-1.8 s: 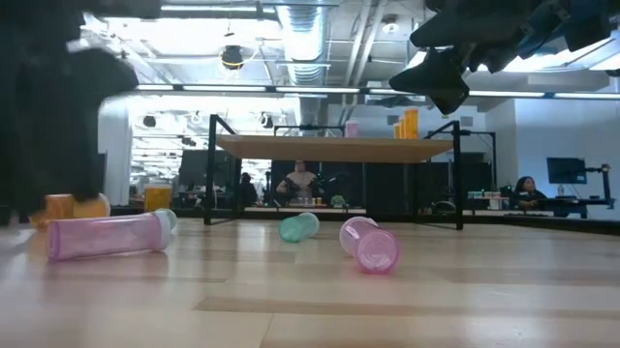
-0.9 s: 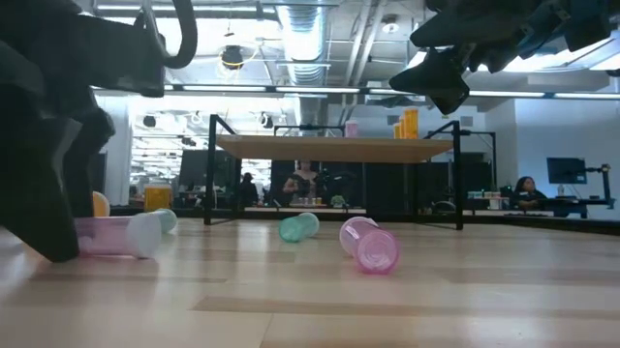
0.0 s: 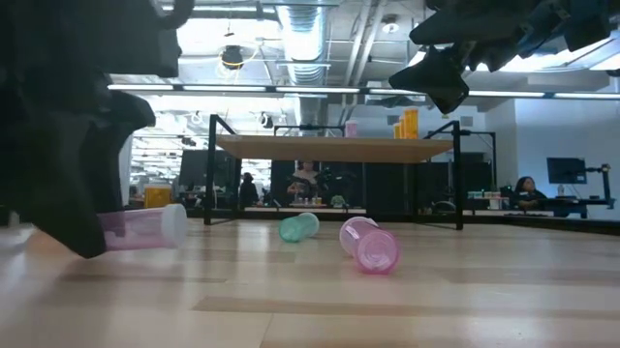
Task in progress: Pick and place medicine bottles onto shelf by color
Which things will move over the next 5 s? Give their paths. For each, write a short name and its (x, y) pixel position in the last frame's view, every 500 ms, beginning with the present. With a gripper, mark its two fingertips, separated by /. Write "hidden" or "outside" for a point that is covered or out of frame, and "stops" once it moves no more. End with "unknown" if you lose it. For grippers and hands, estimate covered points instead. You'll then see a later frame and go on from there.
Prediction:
pink medicine bottle: (130, 230) (181, 199) (205, 113) (229, 26) (261, 42) (263, 44) (262, 44) (259, 50) stops
robot's left gripper: (113, 240)/(96, 251) (168, 215)/(153, 224) (192, 220)/(179, 227) (233, 47)/(226, 27) (264, 67)/(264, 53) (265, 69)/(265, 56) (264, 70)/(264, 56) (260, 71)/(256, 56) (257, 81)/(254, 67) (258, 79)/(255, 64) (258, 76)/(255, 61)
robot's right gripper: (408, 40)/(389, 85) (407, 37)/(388, 82) (407, 38)/(388, 82) outside/(370, 22) outside/(336, 0) outside/(296, 35) (265, 6)/(264, 49) (274, 19)/(271, 61) (275, 7)/(269, 54) (274, 7)/(269, 53) (274, 19)/(271, 46)

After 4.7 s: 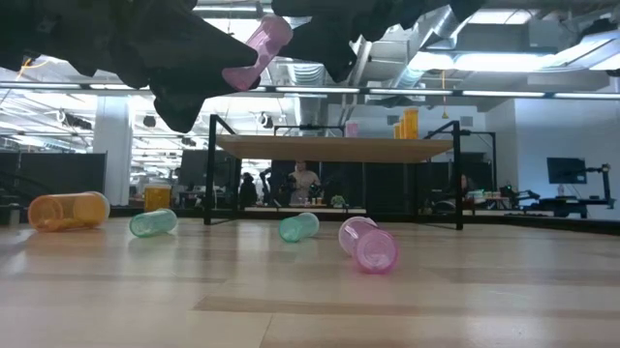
pink medicine bottle: (257, 53) (258, 53) (258, 55) (264, 62) (287, 72) (309, 83) (327, 95) (345, 106) (356, 117) (355, 126) (356, 128)
robot's left gripper: (258, 79)/(255, 64) (258, 78)/(254, 62) (256, 79)/(252, 63) (258, 88)/(252, 60) (238, 79)/(235, 53) (230, 74)/(226, 47) (229, 77)/(225, 50) (229, 77)/(225, 50) (229, 78)/(226, 51) (227, 83)/(224, 58) (229, 86)/(228, 61)
robot's right gripper: (274, 11)/(269, 50) (275, 27)/(272, 48) (277, 30)/(274, 51) (279, 37)/(277, 56) (294, 72)/(293, 87) (318, 50)/(319, 61) (345, 85)/(350, 92) (353, 94)/(359, 100) (355, 104)/(361, 108) (353, 112)/(358, 116) (356, 114)/(361, 118)

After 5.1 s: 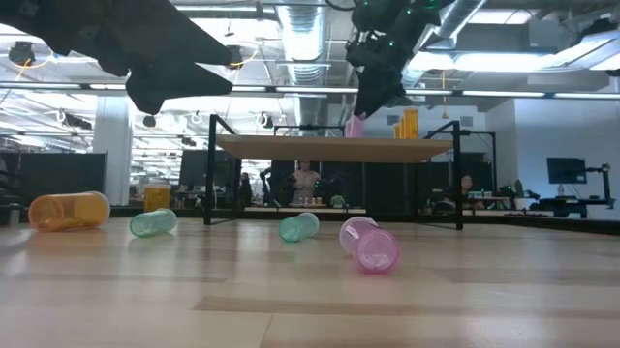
pink medicine bottle: (356, 129) (356, 129) (355, 126) (356, 117) (358, 107) (355, 117) (353, 128) (360, 132) (366, 134) stops
robot's right gripper: (355, 114)/(361, 117) (354, 114)/(360, 117) (352, 112)/(358, 116) (353, 98)/(359, 104) (360, 92)/(366, 98) (357, 107)/(363, 112) (350, 116)/(356, 121) (355, 129)/(361, 134) (362, 110)/(367, 115) (361, 60)/(364, 67) (374, 96)/(377, 102)

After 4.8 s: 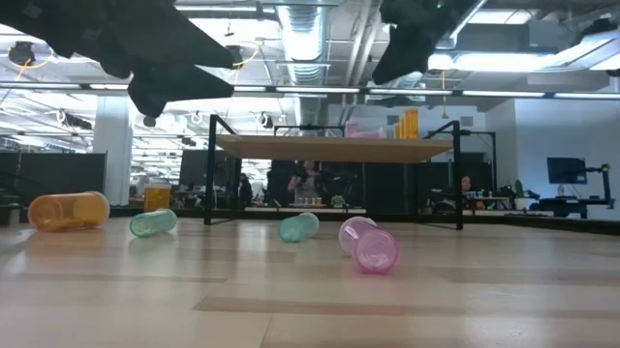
robot's right gripper: (372, 77)/(375, 83) (368, 121)/(376, 127) (367, 112)/(376, 116) (370, 126)/(379, 132) (374, 128)/(383, 133) (377, 129)/(381, 132) (372, 126)/(377, 131) (371, 125)/(378, 131) (369, 123)/(374, 129) (367, 122)/(373, 129) (366, 143)/(372, 147)

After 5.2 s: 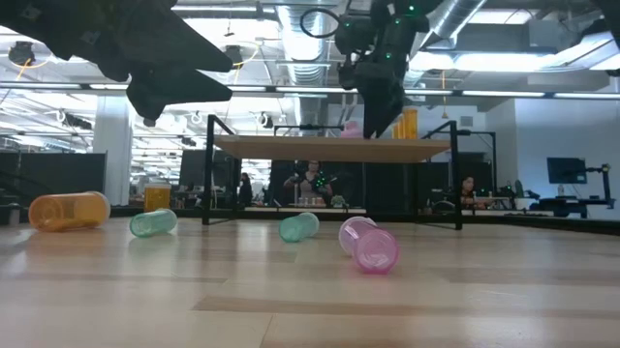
pink medicine bottle: (359, 134) (359, 134) (363, 132) (365, 104) (368, 71) (372, 44) (376, 17) (380, 5) stops
robot's left gripper: (230, 94)/(229, 69) (230, 94)/(229, 69) (230, 94)/(229, 70) (243, 64)/(242, 46) (286, 25)/(287, 13) (303, 6)/outside outside (348, 8)/outside (345, 13)/outside outside outside
robot's right gripper: (366, 137)/(371, 142) (367, 133)/(370, 136) (371, 133)/(374, 136) (375, 102)/(377, 107) (389, 53)/(386, 65) (395, 3)/(388, 23) (398, 4)/(390, 24) (399, 0)/(391, 21) outside/(390, 17) outside/(386, 16) outside/(386, 16)

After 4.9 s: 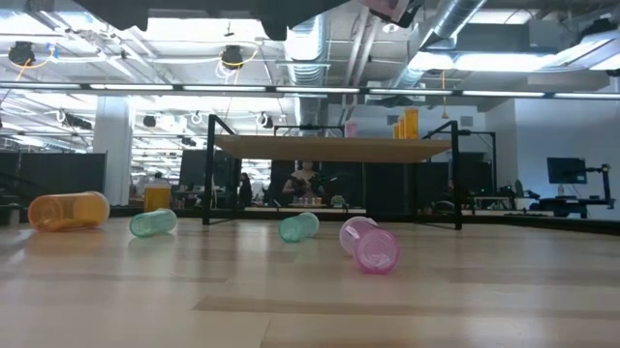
pink medicine bottle: (381, 2) (381, 2) (375, 1) hidden hidden hidden hidden hidden hidden hidden (353, 54)
robot's left gripper: outside outside outside outside outside outside outside outside outside (288, 49)/(295, 24) (287, 95)/(297, 71)
robot's right gripper: outside/(386, 16) outside/(385, 18) outside/(398, 24) outside outside outside outside outside outside outside/(338, 3) (357, 43)/(361, 49)

